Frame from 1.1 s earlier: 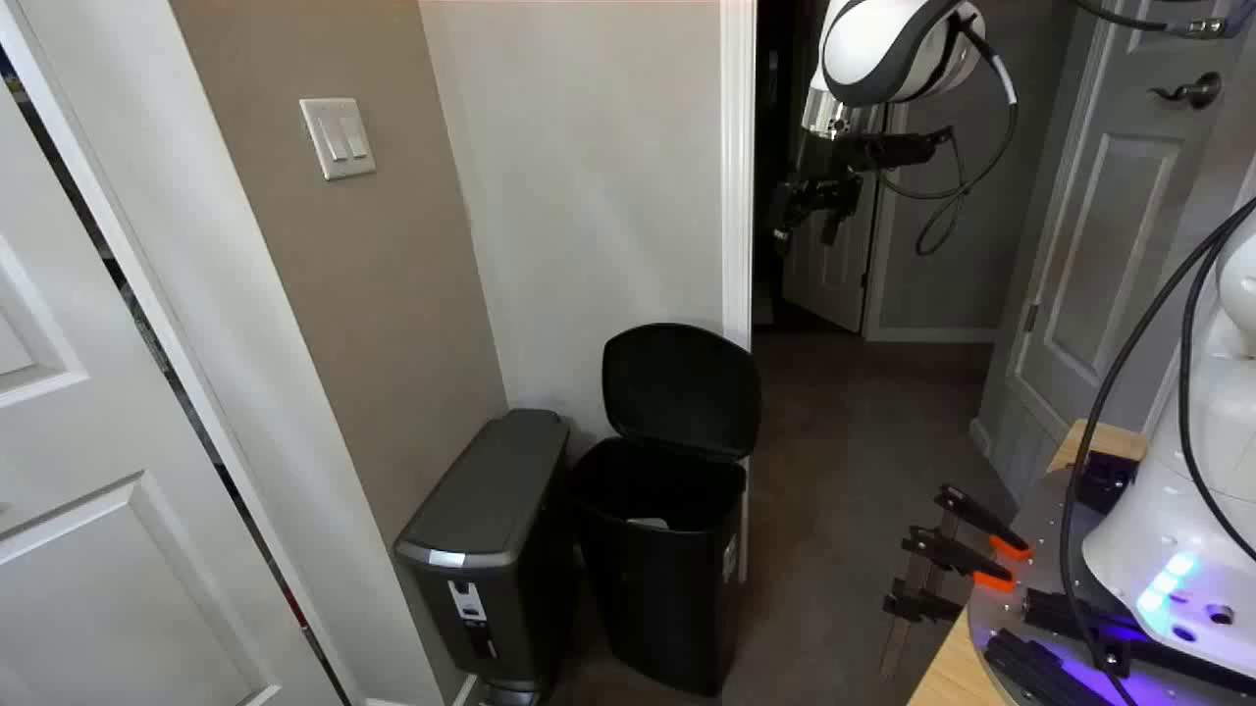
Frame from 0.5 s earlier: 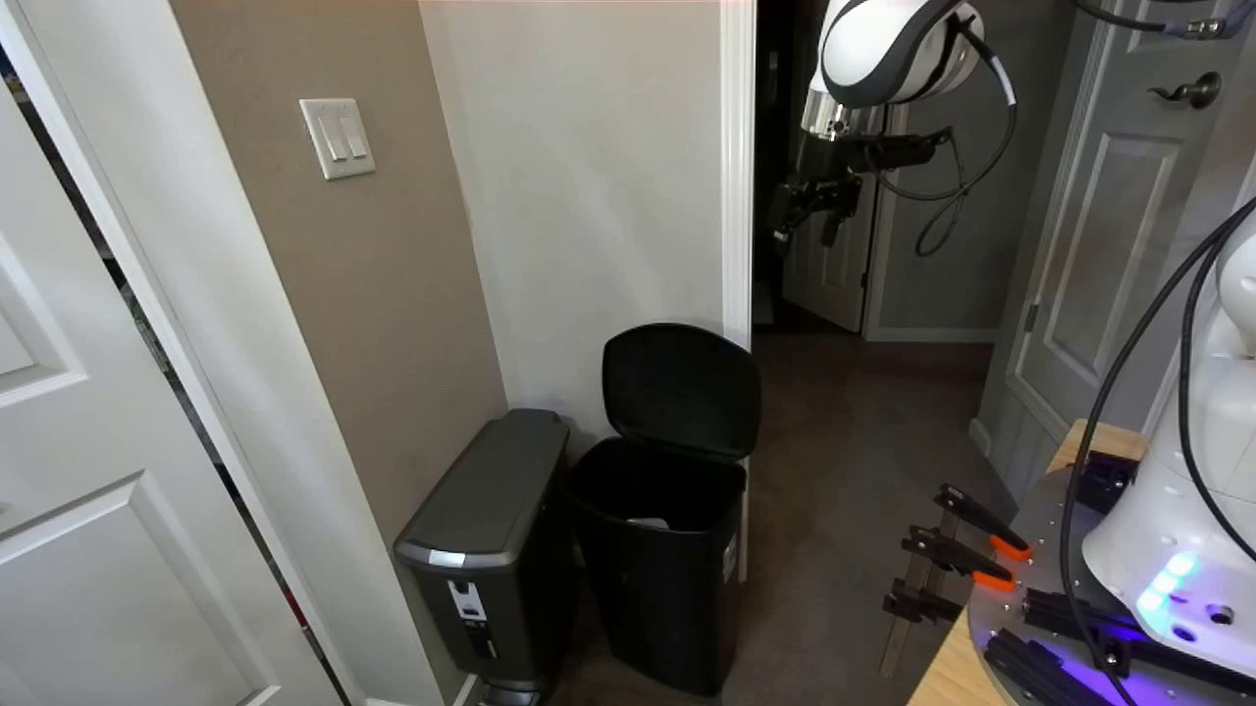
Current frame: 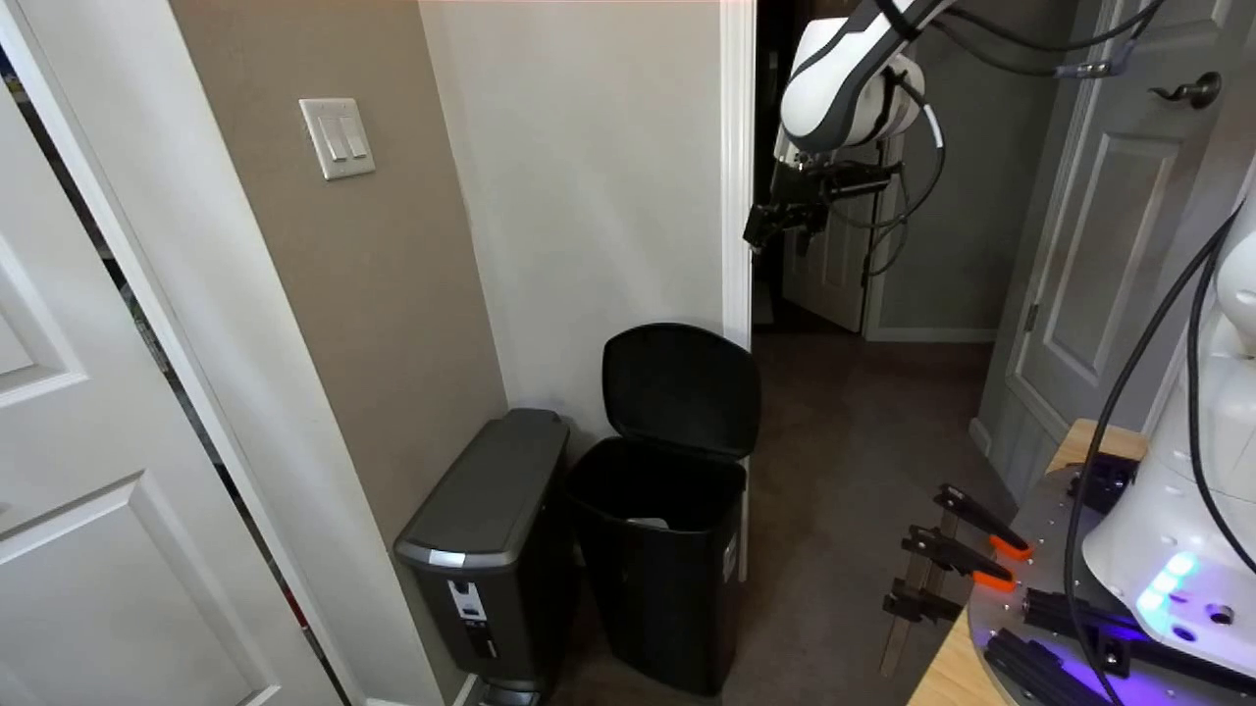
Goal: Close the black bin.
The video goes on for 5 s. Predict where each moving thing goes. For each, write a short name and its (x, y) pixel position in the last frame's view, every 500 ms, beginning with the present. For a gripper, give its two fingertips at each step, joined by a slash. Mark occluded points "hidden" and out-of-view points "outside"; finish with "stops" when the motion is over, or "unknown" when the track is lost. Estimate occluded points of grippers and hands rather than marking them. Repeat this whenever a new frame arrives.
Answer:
black bin with hinged lid: (665, 506) (665, 506) (665, 506) (665, 506) (665, 506) (665, 506) (665, 506) (663, 504) (662, 505) (665, 511) (656, 550)
robot gripper: (754, 251)/(803, 251) (729, 288)/(771, 281) (710, 308)/(746, 294) (710, 308)/(745, 295) (704, 310)/(739, 299) (686, 325)/(720, 319) (673, 338)/(706, 336) (667, 340)/(702, 340) (657, 336)/(691, 339) (657, 343)/(689, 349) (653, 371)/(689, 383)

